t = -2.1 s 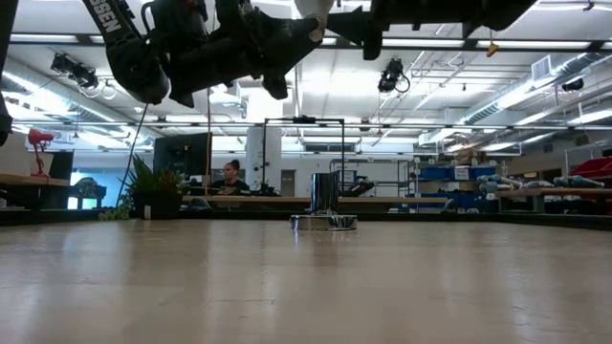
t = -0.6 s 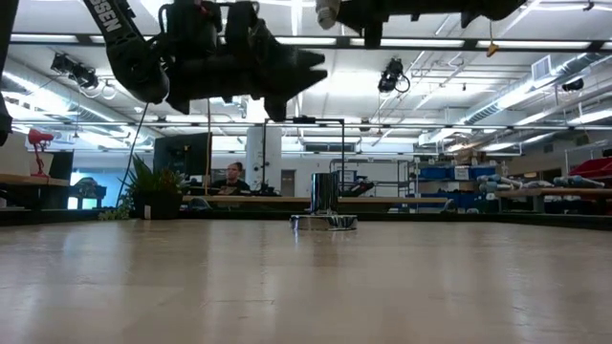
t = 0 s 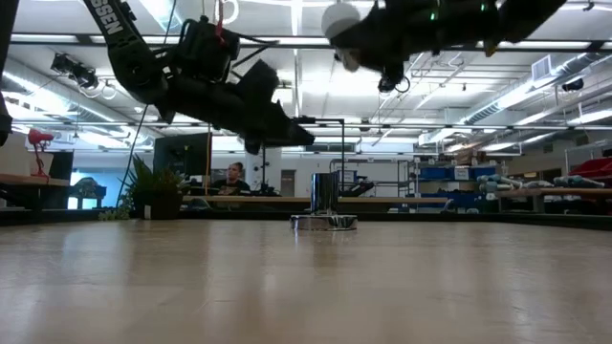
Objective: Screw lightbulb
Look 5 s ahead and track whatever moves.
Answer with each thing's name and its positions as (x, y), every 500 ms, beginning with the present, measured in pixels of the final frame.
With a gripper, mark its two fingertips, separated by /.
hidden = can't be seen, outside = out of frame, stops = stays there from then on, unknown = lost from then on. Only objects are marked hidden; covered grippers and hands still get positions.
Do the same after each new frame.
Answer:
white lightbulb: (343, 34) (329, 92) (325, 131) (321, 143) (320, 146) (320, 149) (320, 150) (320, 148) (321, 144) stops
robot's left gripper: (311, 142)/(313, 140) (294, 168)/(294, 168) (295, 167)/(295, 167) (296, 163)/(296, 163) (300, 147)/(300, 147) (308, 134)/(308, 134) (306, 138)/(306, 138) stops
robot's right gripper: (331, 45)/(335, 58) (314, 104)/(320, 113) (311, 145)/(319, 152) (306, 153)/(314, 159) (307, 163)/(315, 167) (304, 162)/(314, 169) (302, 162)/(314, 169) (302, 150)/(317, 158) (303, 142)/(318, 150) stops

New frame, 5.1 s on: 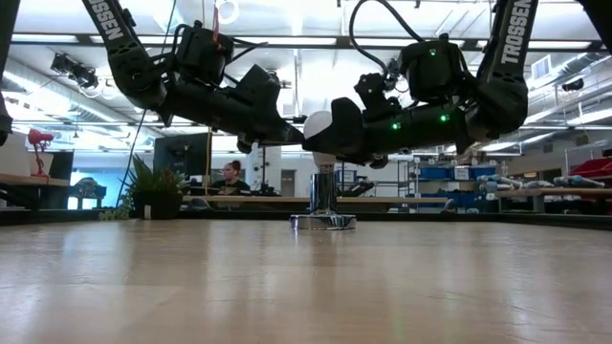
white lightbulb: (323, 141) (322, 140) (321, 139) (316, 145) (314, 148) (313, 148) (320, 131) (318, 128) (314, 135) (313, 146) (312, 148)
chrome lamp socket: (323, 204) (323, 204) (323, 204) (313, 204) stops
robot's right gripper: (304, 145)/(317, 151) (304, 144)/(316, 152) (304, 145)/(315, 152) (297, 161)/(309, 166) (292, 159)/(304, 166) (287, 164)/(300, 170) (294, 141)/(307, 149) (291, 139)/(303, 146) (287, 166)/(299, 172) stops

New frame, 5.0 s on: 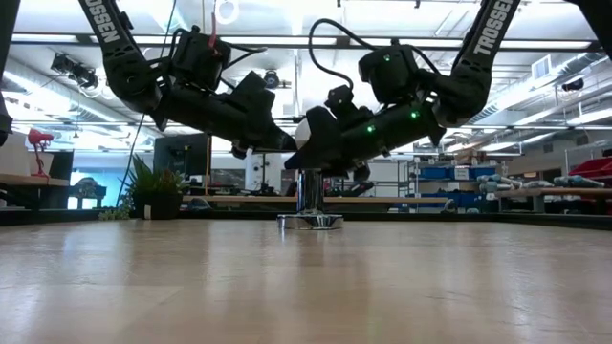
white lightbulb: (312, 148) (312, 149) (312, 149) (312, 149) (312, 149) (312, 149) (314, 149) (320, 149) stops
robot's left gripper: (301, 147)/(301, 147) (301, 147)/(301, 147) (302, 143)/(302, 143) (302, 141)/(302, 141) (285, 149)/(285, 149) (289, 168)/(289, 168) (302, 199)/(302, 199) (305, 200)/(305, 200) (304, 203)/(304, 203) (299, 212)/(299, 212) (302, 211)/(302, 211)
robot's right gripper: (286, 165)/(300, 172) (283, 155)/(301, 167) (292, 134)/(309, 147) (303, 116)/(317, 127) (309, 87)/(316, 95) (313, 80)/(314, 82) (324, 83)/(326, 87) (329, 85)/(334, 95) (323, 95)/(330, 107) (315, 103)/(322, 114) (315, 120)/(321, 128)

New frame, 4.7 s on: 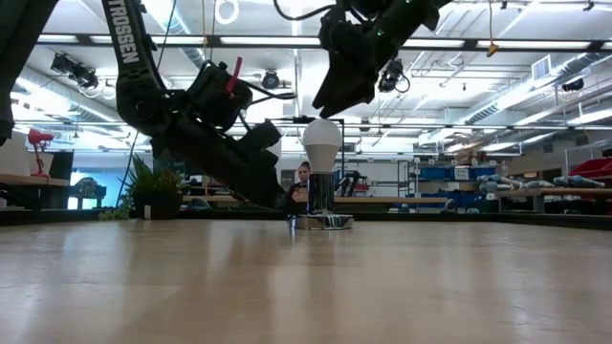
robot's right gripper: (314, 106)/(321, 116) (317, 125)/(322, 132) (314, 123)/(327, 135) (308, 109)/(319, 120) (321, 112)/(322, 121) (318, 129)/(320, 137) (315, 130)/(332, 141) (319, 111)/(324, 122) (318, 129)/(321, 138) (316, 129)/(334, 142) (322, 116)/(320, 122)

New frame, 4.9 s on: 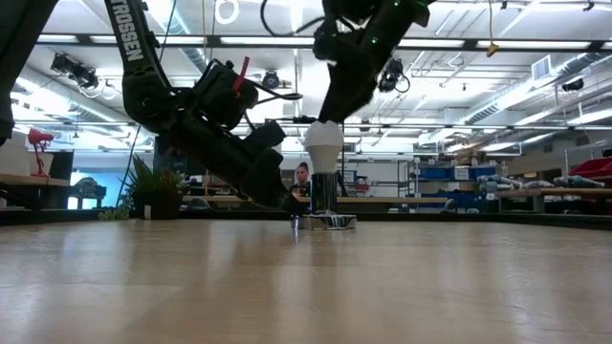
robot's right gripper: (320, 119)/(326, 126) (325, 118)/(320, 127) (322, 118)/(321, 127) (318, 117)/(331, 130) (323, 117)/(317, 123) (320, 129)/(327, 136) (312, 109)/(323, 118) (323, 113)/(315, 121) (319, 133)/(313, 137) (317, 136)/(334, 145) (312, 106)/(313, 114)

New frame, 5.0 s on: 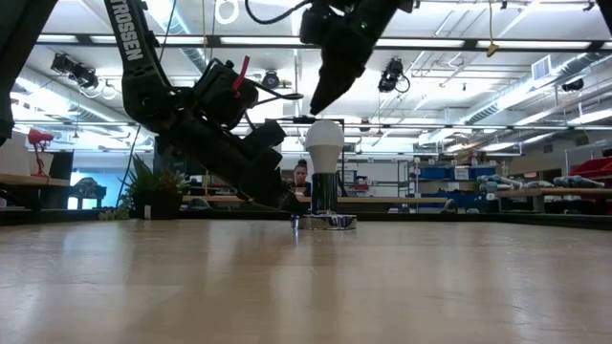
robot's right gripper: (313, 106)/(312, 113) (323, 115)/(316, 123) (320, 136)/(330, 145) (313, 116)/(329, 129) (322, 119)/(313, 124) (319, 134)/(327, 141) (310, 116)/(323, 126) (318, 129)/(311, 135) (308, 132)/(325, 142) (311, 105)/(308, 109) (327, 134)/(321, 138)

